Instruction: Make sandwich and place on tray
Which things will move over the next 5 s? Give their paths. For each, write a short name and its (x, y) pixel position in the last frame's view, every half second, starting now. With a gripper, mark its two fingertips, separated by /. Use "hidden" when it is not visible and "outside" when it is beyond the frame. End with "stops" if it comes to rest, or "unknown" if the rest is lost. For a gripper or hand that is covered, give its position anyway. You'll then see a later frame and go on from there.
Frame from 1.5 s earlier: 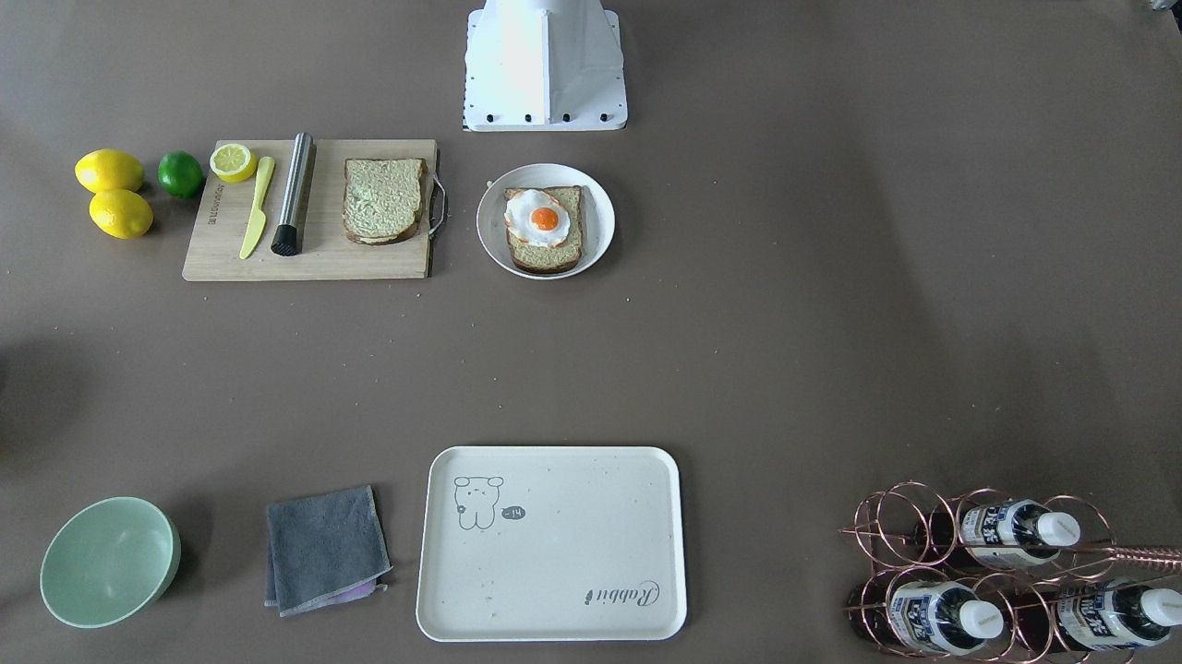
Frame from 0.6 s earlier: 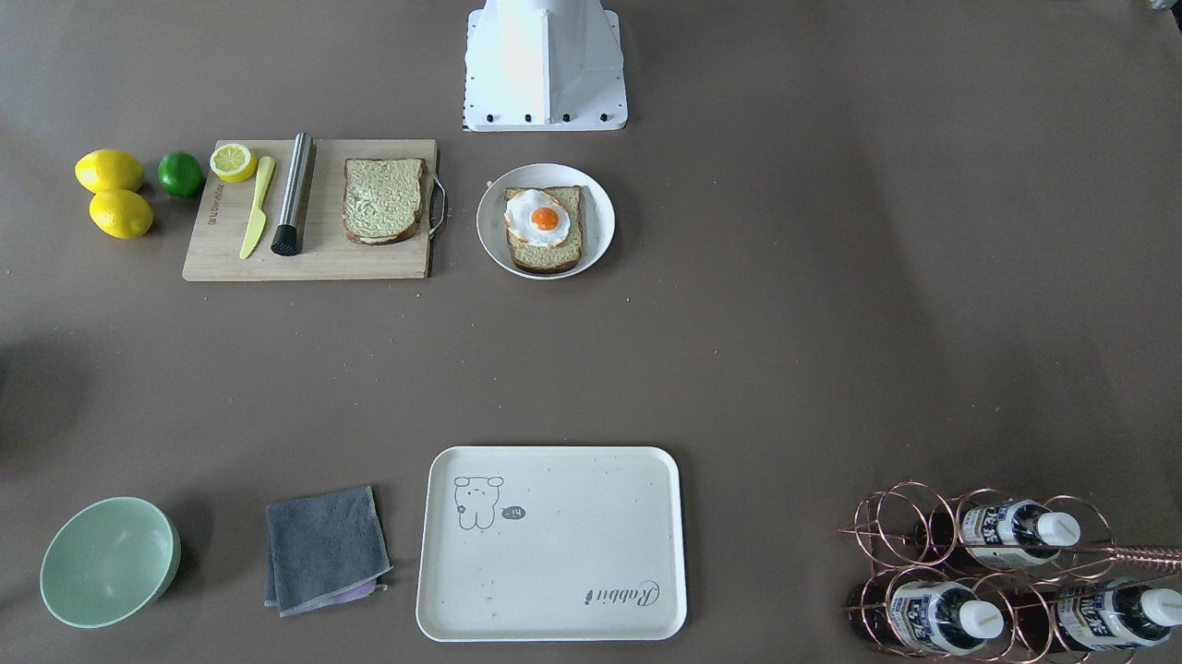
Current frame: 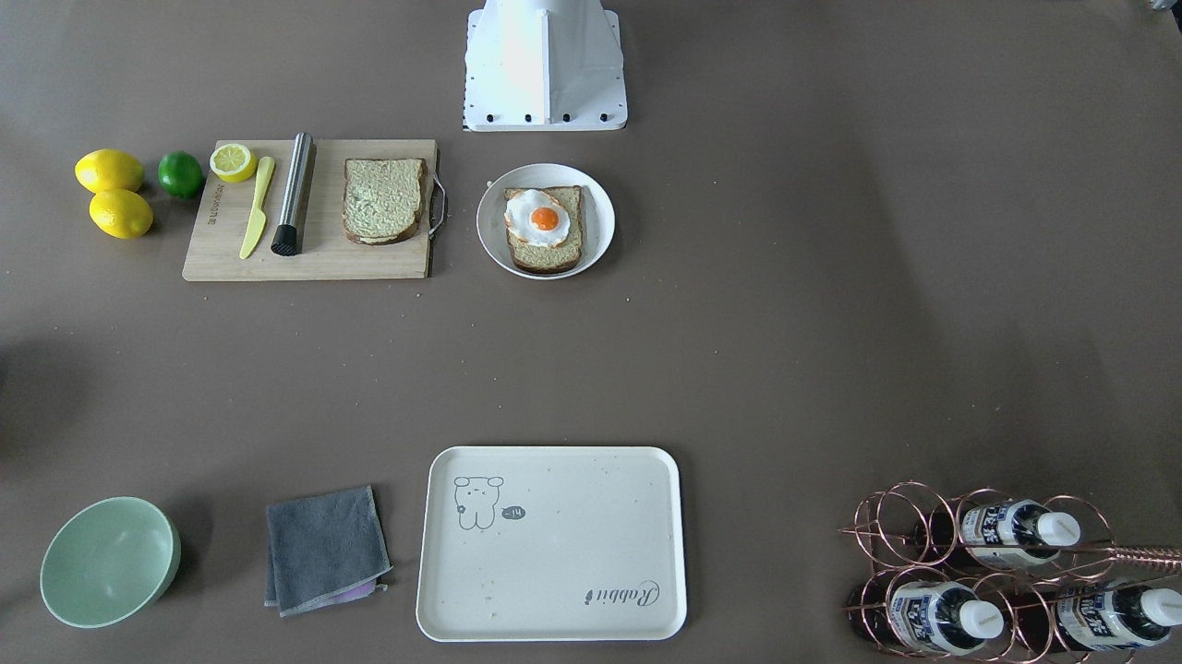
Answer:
robot's left gripper: outside outside outside outside outside outside outside outside outside (1112, 309)/(1042, 283) (925, 304)/(864, 288)
robot's right gripper: outside outside outside outside outside outside outside outside outside outside (179, 258)/(108, 265)

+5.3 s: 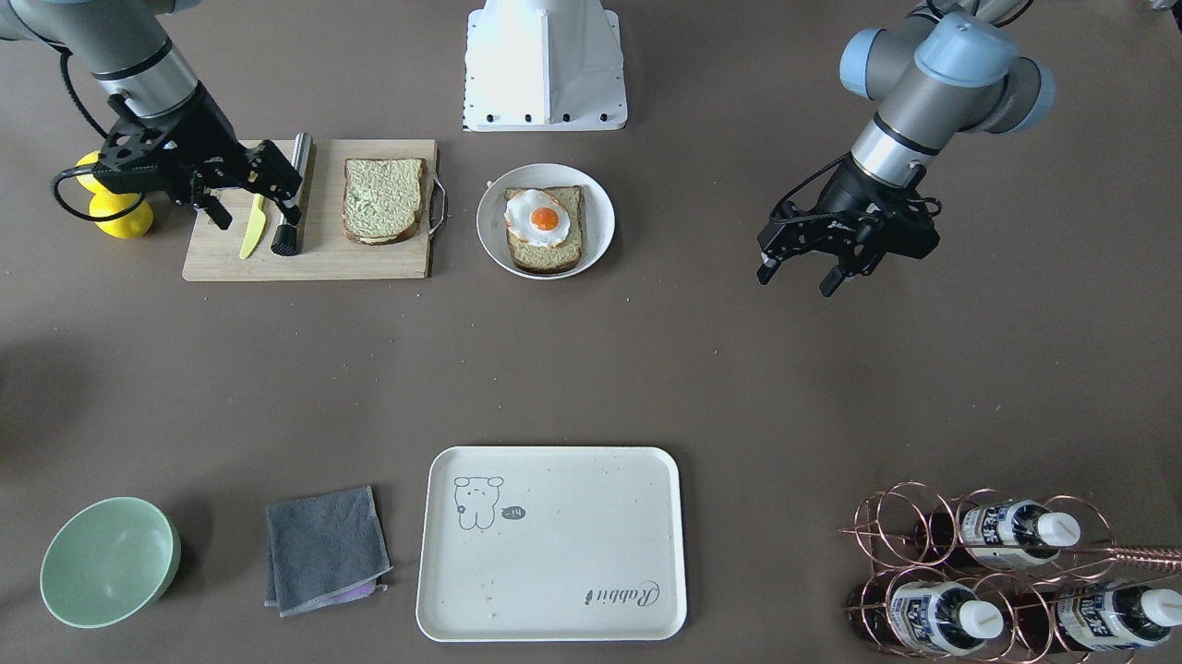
plain bread slice: (384, 199) (384, 199) (384, 199) (384, 199) (384, 199) (387, 199) (400, 196) (412, 194) (435, 194) (483, 201) (532, 208)
robot's left gripper: (824, 294)/(765, 281) (711, 273)/(651, 263) (683, 262)/(623, 251) (680, 257)/(620, 245) (680, 256)/(619, 244) (679, 255)/(619, 243) (680, 256)/(620, 244) (681, 252)/(620, 240) (686, 255)/(625, 240) stops
robot's right gripper: (294, 223)/(230, 227) (362, 177)/(305, 184) (364, 166)/(326, 172) (366, 171)/(333, 177) (372, 171)/(340, 176) (372, 172)/(345, 176) (366, 164)/(363, 165) (365, 152)/(363, 152) (413, 159)/(411, 159) (491, 166)/(489, 167) (522, 173)/(520, 174)

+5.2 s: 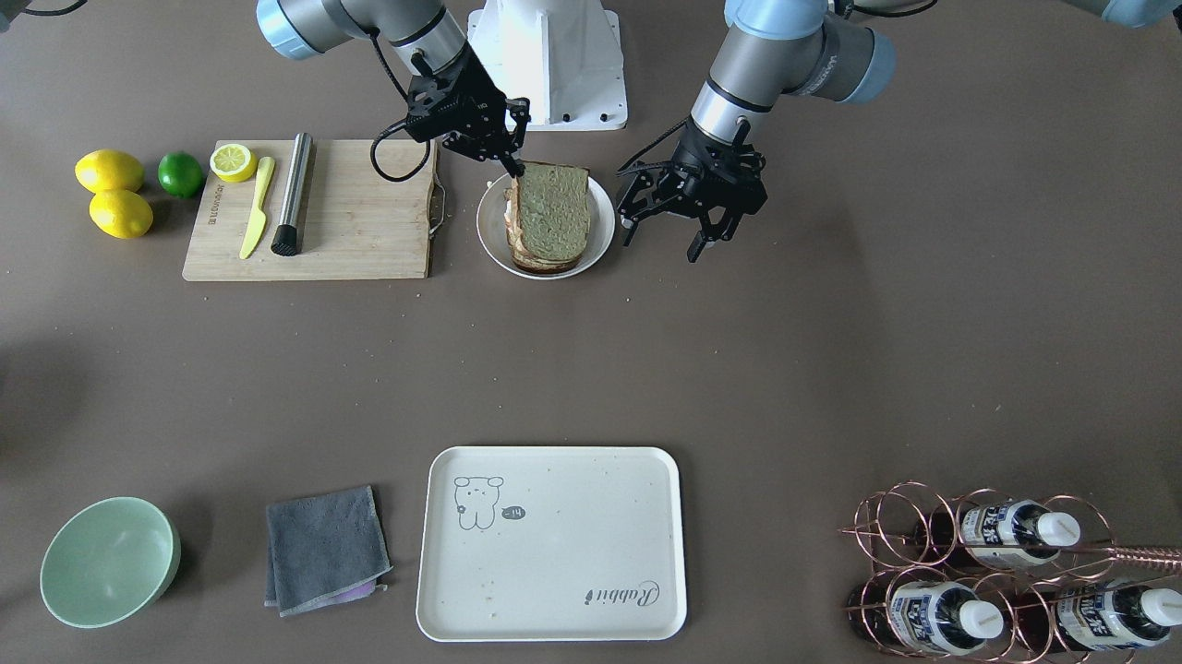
plain bread slice: (550, 210) (547, 207) (543, 203) (540, 204) (539, 205) (539, 205) (539, 205) (539, 205) (539, 205) (534, 207) (520, 213)
robot's left gripper: (688, 259)/(626, 244) (686, 258)/(625, 243) (685, 258)/(624, 243) (684, 258)/(623, 242) (676, 248)/(617, 235) (662, 230)/(612, 220) (636, 226)/(615, 222) (626, 230)/(605, 226) (621, 231)/(603, 228) (607, 226)/(605, 226) (597, 232)/(595, 232)
robot's right gripper: (521, 174)/(519, 175) (511, 177)/(509, 177) (509, 176)/(505, 177) (502, 196)/(453, 208) (390, 269)/(325, 277) (219, 310)/(136, 319) (69, 301)/outside (51, 299)/outside (50, 299)/outside (49, 300)/outside (25, 295)/outside

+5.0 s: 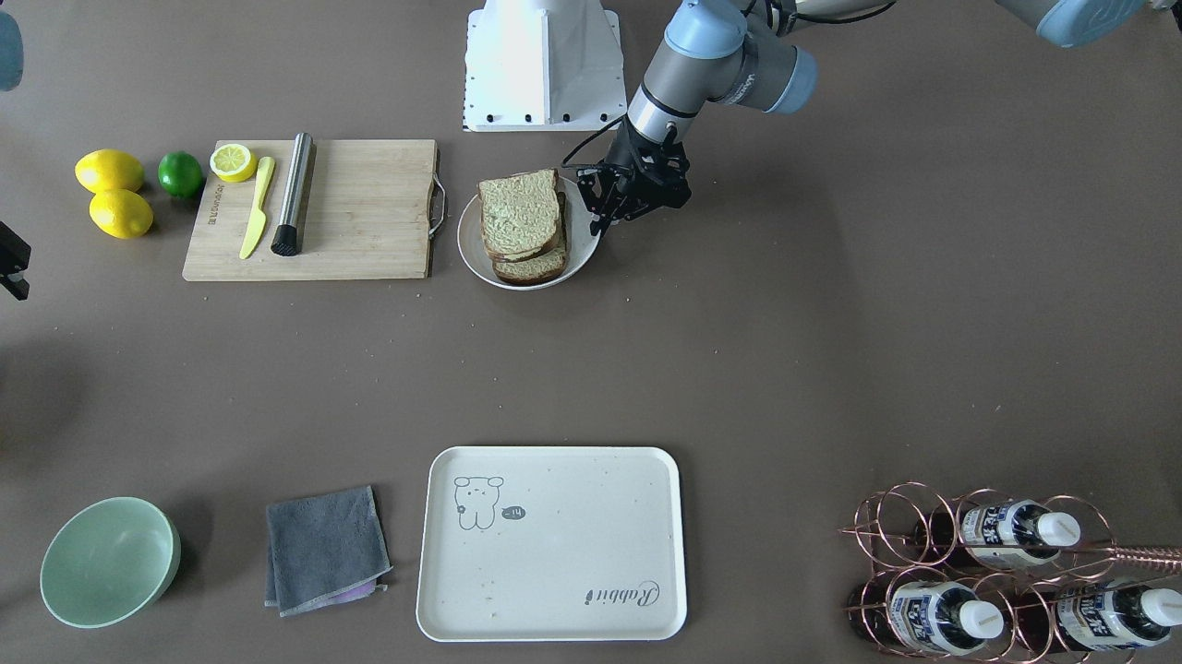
plain bread slice: (519, 214) (521, 303) (523, 392) (513, 445) (502, 496) (495, 520) (492, 523) stops
white round plate: (528, 231) (534, 319) (539, 408) (531, 463) (523, 515) (519, 538) stops
dark-crusted base bread slice: (526, 240) (531, 330) (535, 419) (527, 473) (518, 525) (514, 546) stops
robot's left gripper: (597, 234)/(595, 234) (612, 286)/(610, 285) (618, 395)/(616, 395) (622, 493)/(619, 493) (610, 521)/(607, 521) (607, 520)/(593, 520) (668, 510)/(600, 504) (750, 391)/(671, 377) (951, 273)/(864, 256) outside/(1172, 227) outside
robot's right gripper: (22, 294)/outside (0, 287)/outside outside outside outside outside outside outside outside stops

